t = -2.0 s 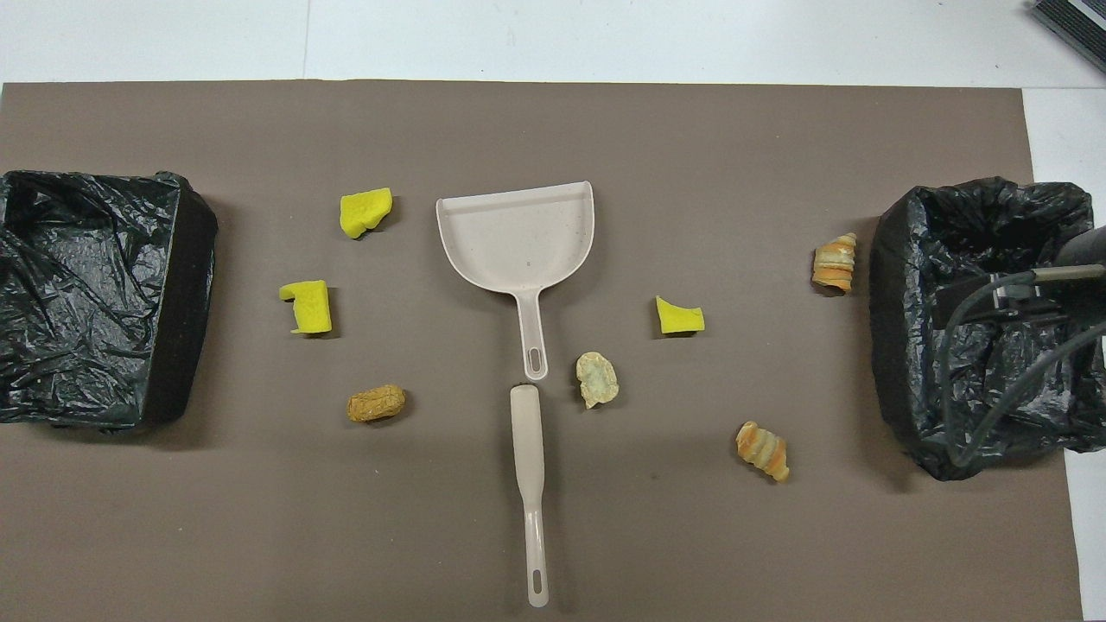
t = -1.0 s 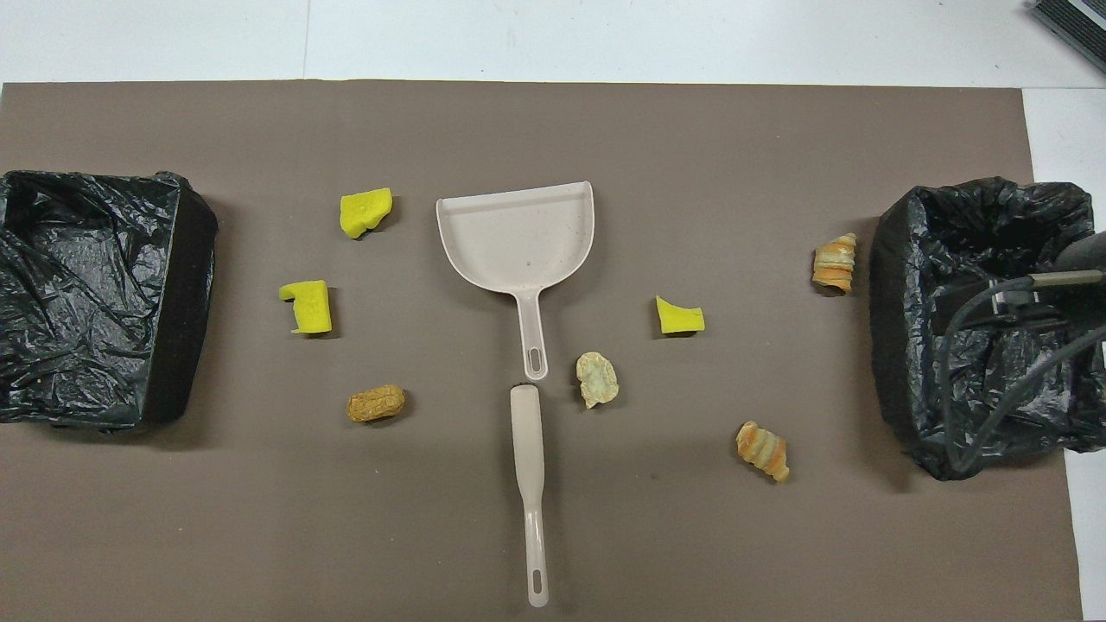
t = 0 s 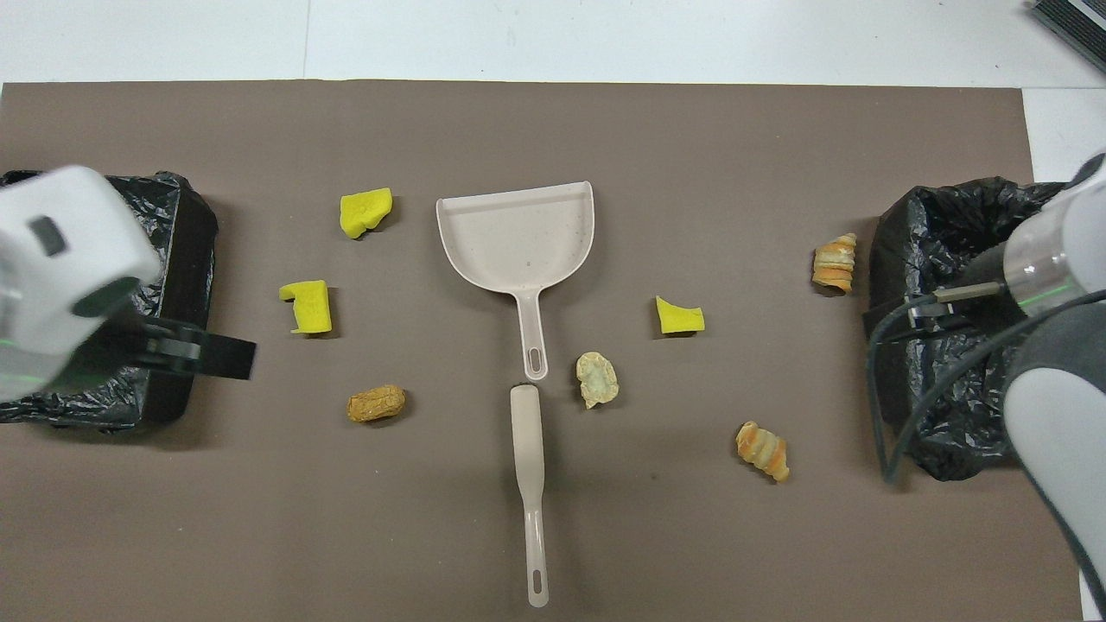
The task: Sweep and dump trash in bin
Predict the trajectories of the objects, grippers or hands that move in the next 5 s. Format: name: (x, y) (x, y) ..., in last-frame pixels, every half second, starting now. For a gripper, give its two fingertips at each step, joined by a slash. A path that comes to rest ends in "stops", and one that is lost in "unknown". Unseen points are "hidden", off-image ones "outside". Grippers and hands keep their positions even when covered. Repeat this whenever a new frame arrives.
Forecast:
beige dustpan: (518, 259) (518, 259) (518, 259) (518, 259) (518, 258) (518, 256) (539, 227) (559, 190) (543, 249) (543, 305) (534, 327)
beige hand brush: (529, 489) (529, 489) (529, 489) hidden hidden (525, 487) (438, 436) (330, 380) (270, 347) (248, 321) (272, 321)
notched yellow-green sponge piece: (308, 306) (308, 306) (308, 306) (308, 306) (308, 306) (308, 306) (308, 306) (308, 306) (308, 306) (289, 292) (311, 294)
robot's left gripper: (244, 359)/(141, 342) (471, 473)/(388, 461) (563, 532)/(493, 522) (559, 537)/(494, 528) (556, 547)/(506, 539) (531, 546)/(512, 544) (461, 515)/(440, 512) (336, 436)/(314, 435) (264, 403)/(242, 404) (263, 374)/(242, 375) (263, 368)/(243, 370)
robot's right gripper: (964, 325)/(873, 335) (808, 305)/(726, 315) (663, 314)/(589, 321) (579, 337)/(511, 344) (571, 341)/(521, 346) (566, 346)/(530, 350) (560, 335)/(538, 336) (608, 283)/(585, 288) (639, 306)/(621, 322) (654, 310)/(650, 333) (631, 314)/(631, 337)

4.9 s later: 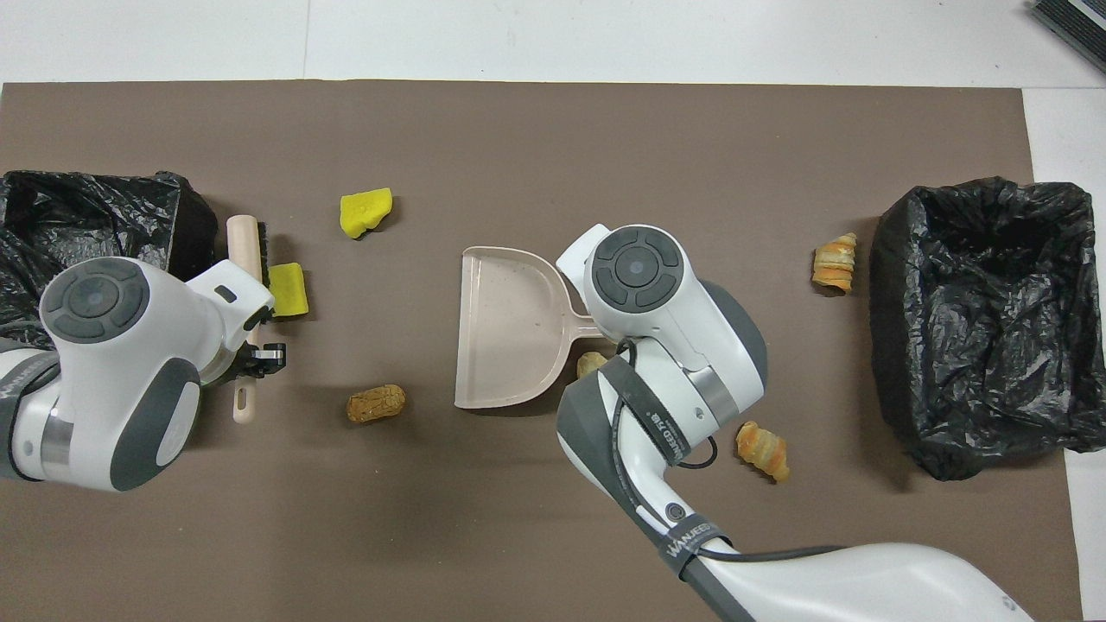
beige hand brush: (245, 316) (360, 337) (390, 380) (381, 432) (362, 472) (377, 456) (421, 408) (460, 398) (443, 369) (331, 285) (269, 232)
notched yellow-green sponge piece: (285, 289) (397, 311) (436, 320) (441, 322) (442, 323) (442, 323) (449, 314) (479, 293) (504, 277) (498, 273) (494, 271)
brown nugget: (377, 403) hidden hidden hidden hidden (393, 383) (428, 349) (487, 322) (535, 314) (530, 334) (527, 346)
robot's left gripper: (258, 368)/(237, 369) (359, 384)/(339, 383) (452, 408)/(432, 405) (410, 482)/(388, 483) (384, 522)/(365, 535) (423, 495)/(407, 508) (463, 436)/(447, 445) (513, 449)/(494, 450) (444, 422)/(424, 420) (292, 318)/(273, 312) (245, 282)/(227, 273)

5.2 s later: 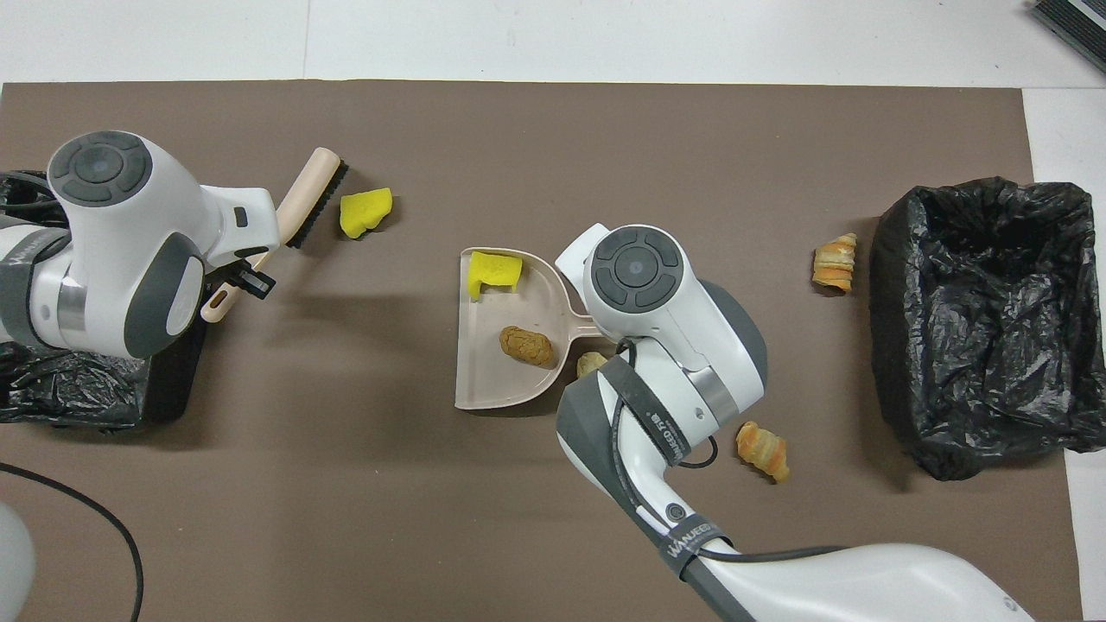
beige dustpan: (534, 327) (534, 327) (534, 327) (543, 323) (554, 321) (567, 315) (598, 296) (722, 240) (810, 239) (905, 259) (1074, 294)
beige hand brush: (276, 232) (282, 233) (373, 316) (442, 369) (428, 372) (415, 362) (423, 378) (496, 483) (526, 522) stops
yellow wedge sponge piece: (365, 211) (365, 211) (448, 267) (509, 321) (500, 347) (510, 348) (540, 331) (654, 272) (739, 273) (834, 297) (1021, 330)
notched yellow-green sponge piece: (494, 271) (494, 271) (494, 271) (547, 313) (545, 321) (552, 316) (583, 297) (702, 245) (788, 243) (881, 264) (1068, 295)
brown nugget: (527, 346) (527, 346) (527, 346) (536, 361) (547, 368) (564, 360) (596, 344) (711, 298) (797, 298) (895, 318) (1078, 352)
robot's left gripper: (251, 283)/(234, 273) (284, 302)/(269, 291) (345, 363)/(331, 351) (433, 424)/(417, 413) (418, 418)/(399, 414) (422, 409)/(402, 411) (473, 461)/(453, 464) (523, 552)/(503, 555) (546, 580)/(526, 584) (543, 574)/(524, 577) (554, 577)/(516, 583)
robot's right gripper: (633, 313)/(632, 336) (633, 313)/(633, 336) (634, 313)/(634, 335) (639, 312)/(638, 334) (661, 299)/(662, 321) (684, 279)/(686, 302) (766, 251)/(767, 275) (869, 228)/(868, 253) (976, 233)/(977, 259) outside outside

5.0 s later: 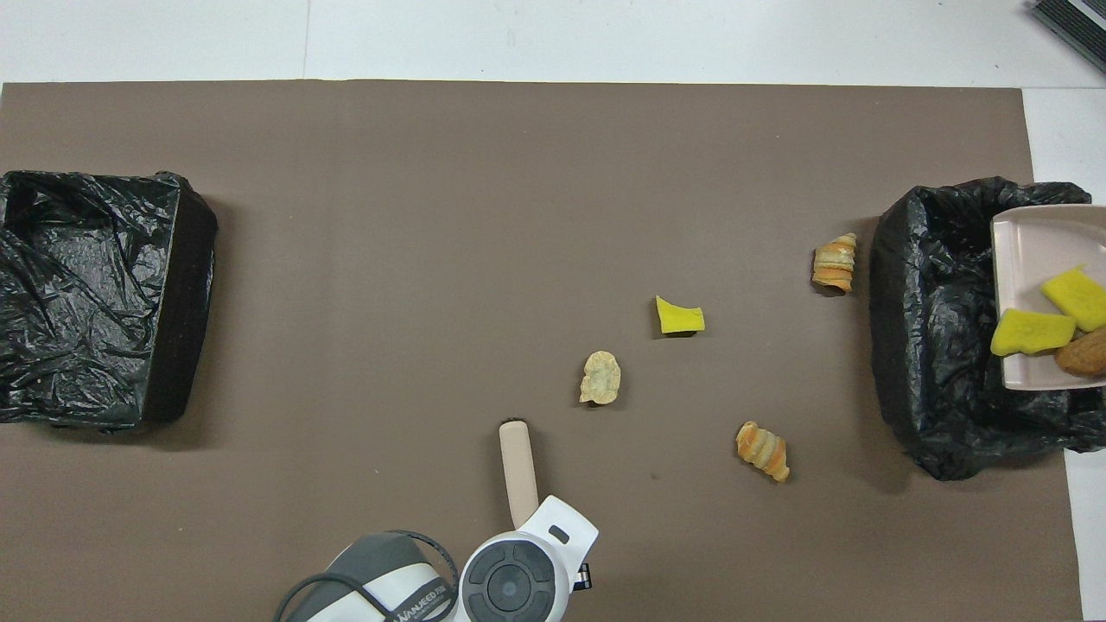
beige dustpan: (1084, 295) (1092, 311) (1096, 320) (1099, 315) (1099, 316) (1064, 336) (973, 323) (856, 300) (766, 264) (669, 236) (584, 243)
yellow wedge sponge piece: (1032, 332) (1028, 345) (1030, 352) (1033, 354) (1032, 352) hidden hidden hidden hidden (1035, 354) (1035, 354)
notched yellow-green sponge piece: (1078, 297) (1089, 314) (1079, 329) (1057, 337) (1041, 340) (970, 328) hidden (952, 325) hidden (952, 325) (952, 325)
brown nugget: (1089, 354) (1021, 386) (985, 398) (981, 393) (980, 392) (980, 392) hidden hidden hidden (980, 392) (980, 392)
robot's left gripper: (556, 576)/(515, 582) (553, 514)/(484, 515) (449, 360)/(372, 355) (292, 261)/(193, 246) (83, 245)/outside (39, 247)/outside (33, 247)/outside (34, 250)/outside (36, 258)/outside (41, 250)/outside (53, 241)/outside
robot's right gripper: outside outside outside outside outside outside outside (1028, 340)/(1018, 368) (899, 327)/(881, 347) (747, 324)/(724, 335) (613, 331)/(588, 333)

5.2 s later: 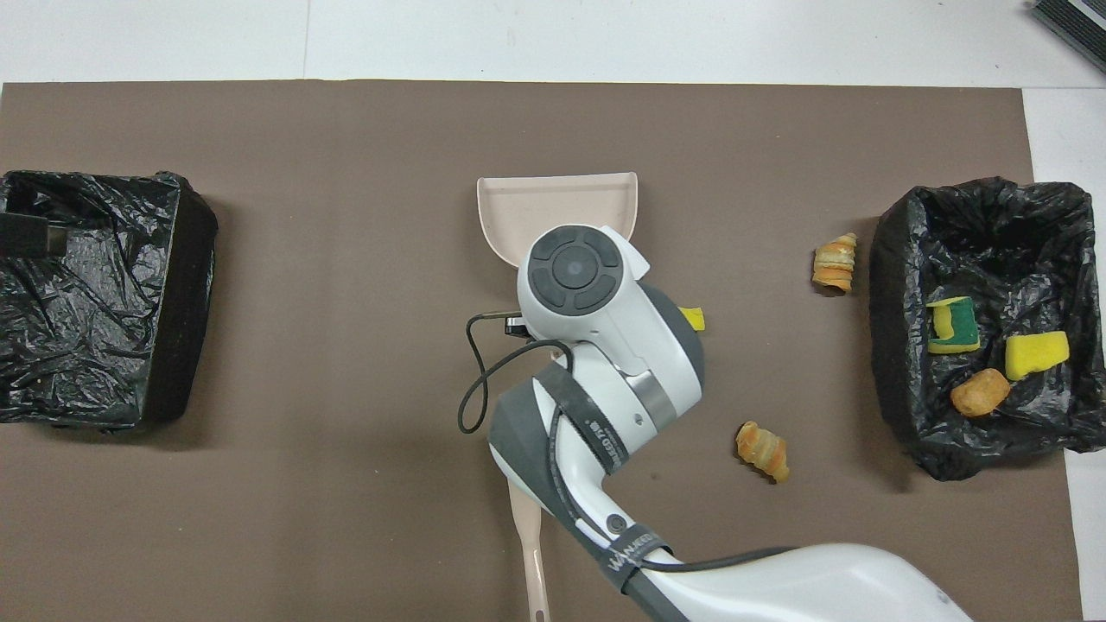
beige dustpan: (558, 251) (541, 245) (539, 244) (539, 244) (539, 244) (539, 244) (539, 244) (539, 244) (546, 234) stops
beige hand brush: (527, 524) (527, 524) (527, 524) (527, 524) (527, 524) (530, 524) (548, 520) (583, 511) (711, 451) (785, 401) (829, 366)
robot's left gripper: (51, 241)/outside (46, 250)/outside (50, 252)/outside (201, 222)/(98, 207) (411, 247)/(326, 231) (544, 283)/(474, 274) (564, 301)/(500, 296) (564, 304)/(518, 300) (542, 293)/(522, 290) (536, 298)/(516, 293) (550, 291)/(516, 282)
robot's right gripper: (580, 331)/(556, 331) (569, 318)/(521, 316) (586, 370)/(513, 368) (579, 491)/(507, 498) (576, 572)/(515, 580) (566, 570)/(520, 576) (555, 573)/(537, 576) (616, 557)/(597, 557) (725, 501)/(704, 498) (812, 450)/(791, 448) (847, 418)/(826, 417)

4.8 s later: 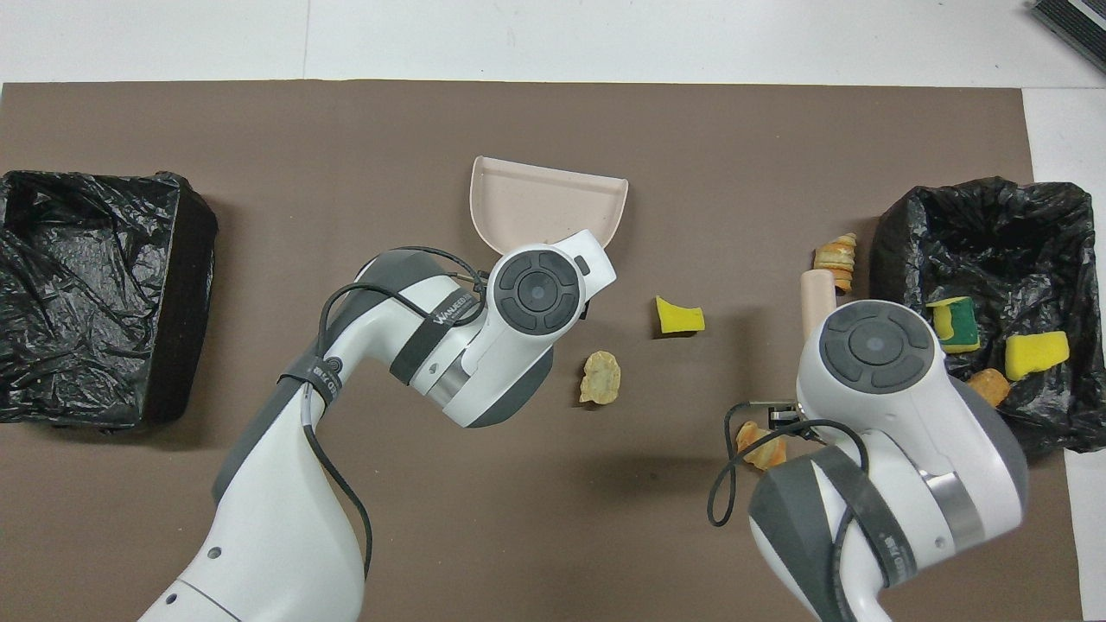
beige dustpan: (546, 230) (553, 223) (516, 226) (477, 255) (459, 291) (441, 306) (427, 327) (442, 348) stops
beige hand brush: (821, 378) (841, 346) (868, 322) (814, 331) (741, 341) (744, 323) (789, 317) (746, 340) (661, 366) (537, 365) (545, 348)
small yellow sponge piece: (679, 316) (679, 316) (679, 316) (679, 316) (679, 316) (671, 319) (670, 320) (665, 324) (595, 338) (477, 373) (454, 380)
striped pastry roll: (835, 263) (835, 263) (835, 263) (816, 269) (721, 287) (709, 290) (709, 290) (697, 296) (625, 322) (493, 325) (467, 325)
pale dumpling: (600, 377) (600, 377) (600, 377) (600, 377) (600, 377) (600, 377) (600, 377) (600, 377) (585, 388) (514, 392) (506, 390)
robot's left gripper: (550, 300)/(506, 288) (535, 283)/(515, 275) (479, 282)/(462, 267) (404, 277)/(395, 257) (389, 312)/(385, 290) (344, 312)/(346, 290) (354, 333)/(357, 311) (371, 351)/(372, 329) stops
robot's right gripper: (837, 433)/(816, 432) (860, 396)/(839, 396) (886, 364)/(866, 364) (846, 365)/(827, 365) (753, 385)/(736, 385) (798, 359)/(779, 361) (810, 363)/(792, 365) (726, 387)/(709, 388) (641, 418)/(624, 421) (543, 416)/(526, 417) (532, 395)/(514, 394)

